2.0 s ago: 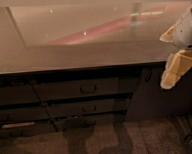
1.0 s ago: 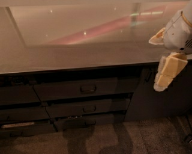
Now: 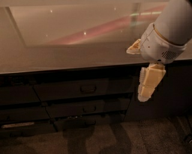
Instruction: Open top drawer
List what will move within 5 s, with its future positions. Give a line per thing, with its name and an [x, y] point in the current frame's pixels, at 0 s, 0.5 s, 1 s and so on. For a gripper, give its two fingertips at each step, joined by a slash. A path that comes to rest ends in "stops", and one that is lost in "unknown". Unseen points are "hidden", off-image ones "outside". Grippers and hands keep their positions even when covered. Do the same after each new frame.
white gripper with yellow fingers: [127, 52]/[142, 100] [125, 53]/[139, 100] [124, 55]/[136, 99] [121, 62]/[132, 100] [121, 64]/[132, 101] [121, 64]/[131, 102] [121, 63]/[131, 104] [121, 61]/[130, 103] [122, 61]/[130, 101] [125, 65]/[131, 101] [124, 66]/[130, 101]

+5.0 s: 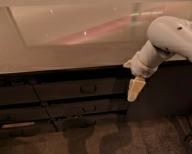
white gripper with yellow fingers: [124, 66]/[130, 101] [116, 68]/[124, 102] [112, 69]/[120, 103] [110, 70]/[120, 103] [108, 70]/[120, 103] [107, 71]/[119, 105] [108, 71]/[119, 106] [108, 72]/[119, 106] [110, 74]/[120, 106] [110, 76]/[120, 107] [111, 77]/[120, 107]

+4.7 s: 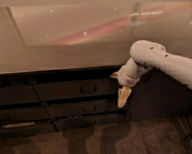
white gripper with yellow fingers: [110, 76]/[120, 107] [111, 77]/[120, 107] [111, 77]/[120, 107] [110, 78]/[120, 108] [110, 79]/[120, 109] [115, 74]/[123, 104] [117, 73]/[125, 102] [118, 74]/[124, 101] [118, 74]/[123, 98] [118, 75]/[121, 96] [118, 77]/[120, 90]

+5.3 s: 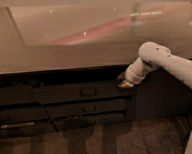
dark gray drawer: [87, 88] [87, 88] [87, 89] [87, 90] [87, 90] [87, 91] stops
white gripper with yellow fingers: [117, 79]/[119, 86] [117, 80]/[119, 86] [118, 82]/[120, 87] [118, 83]/[120, 88] [118, 84]/[120, 89] [118, 85]/[120, 90] [118, 86]/[119, 91] [118, 88]/[119, 91] [118, 88]/[119, 91] [119, 85]/[120, 87] [119, 83]/[120, 85]

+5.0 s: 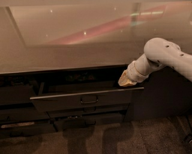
dark gray drawer: [87, 92] [87, 92] [87, 92] [87, 93] [87, 94] [87, 97] [88, 100] [89, 107] [89, 109] stops
white gripper with yellow fingers: [119, 83]/[120, 85] [119, 84]/[121, 86] [120, 85]/[122, 87] [120, 85]/[122, 87] [120, 87]/[122, 89] [118, 90]/[120, 92] [117, 94]/[119, 96] [117, 104]/[119, 107] [117, 106]/[119, 109] stops

